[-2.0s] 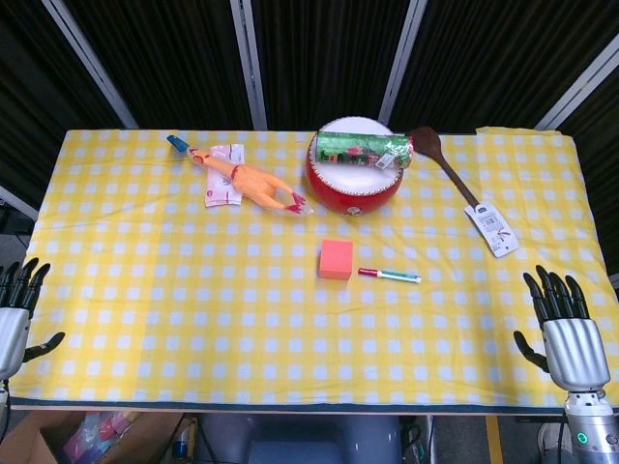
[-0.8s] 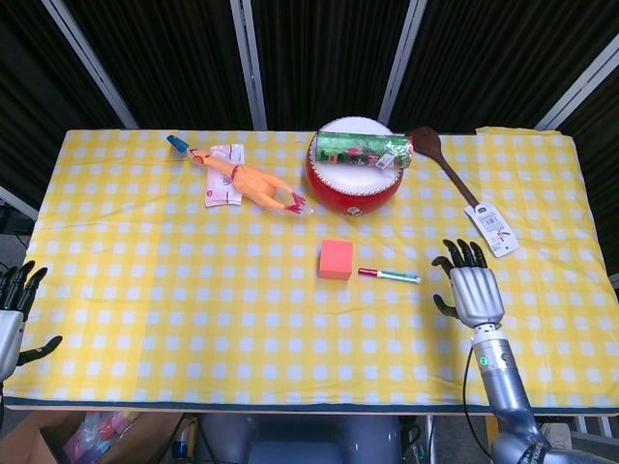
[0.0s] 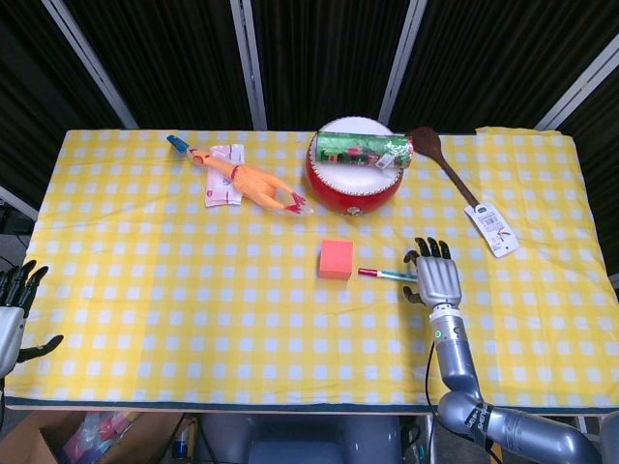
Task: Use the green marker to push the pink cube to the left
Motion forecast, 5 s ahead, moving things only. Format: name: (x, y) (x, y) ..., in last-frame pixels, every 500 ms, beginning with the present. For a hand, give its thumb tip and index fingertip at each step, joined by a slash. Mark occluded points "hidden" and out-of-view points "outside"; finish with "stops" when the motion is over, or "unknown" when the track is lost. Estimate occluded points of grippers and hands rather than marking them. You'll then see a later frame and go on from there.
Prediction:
green marker with red cap: (390, 276) (390, 276) (390, 276) (390, 275) (388, 270) (399, 259) (402, 258) (377, 262) (367, 264) (375, 266) (350, 269)
pink cube: (336, 260) (336, 260) (336, 260) (336, 260) (336, 260) (336, 260) (335, 260) (328, 261) (315, 263) (315, 263) (301, 265)
right robot hand: (405, 288)/(405, 261) (406, 283)/(408, 260) (399, 282)/(401, 260) (401, 279)/(403, 271) (399, 277)/(403, 269) (411, 267)/(414, 259) (415, 266)/(418, 257) (390, 269)/(392, 259) (379, 270)/(381, 261) (387, 271)/(390, 263) (363, 274)/(365, 265)

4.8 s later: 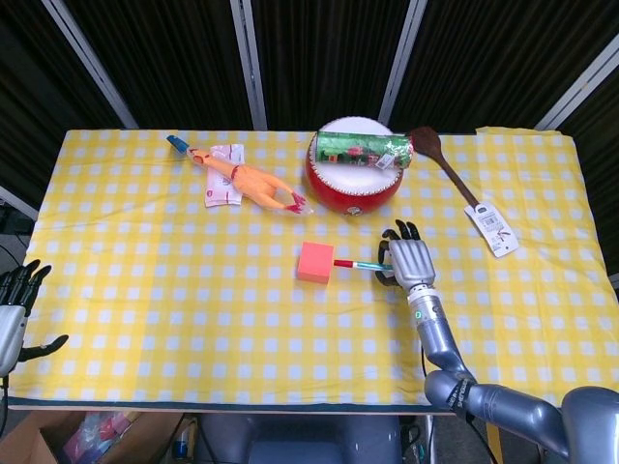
green marker with red cap: (366, 266) (333, 272) (336, 278) (339, 282) (318, 277) (295, 276) (282, 282) (327, 273) (393, 262) (415, 267) (418, 270)
pink cube: (315, 263) (285, 267) (281, 268) (280, 268) (265, 269) (246, 271) (230, 274) stops
left robot hand: (67, 336)/(50, 267) (67, 337)/(50, 268) (67, 337)/(50, 268) (68, 337)/(49, 268) (65, 338)/(45, 268) (62, 340)/(42, 268) (58, 341)/(38, 269) (56, 342)/(36, 270) (62, 341)/(45, 271) stops
right robot hand: (378, 271)/(380, 262) (346, 277)/(348, 268) (350, 282)/(352, 274) (353, 288)/(355, 279) (332, 283)/(334, 274) (309, 282)/(311, 273) (297, 287)/(298, 278) (342, 278)/(344, 269) (407, 269)/(409, 259) (429, 270)/(429, 255) (430, 277)/(427, 243)

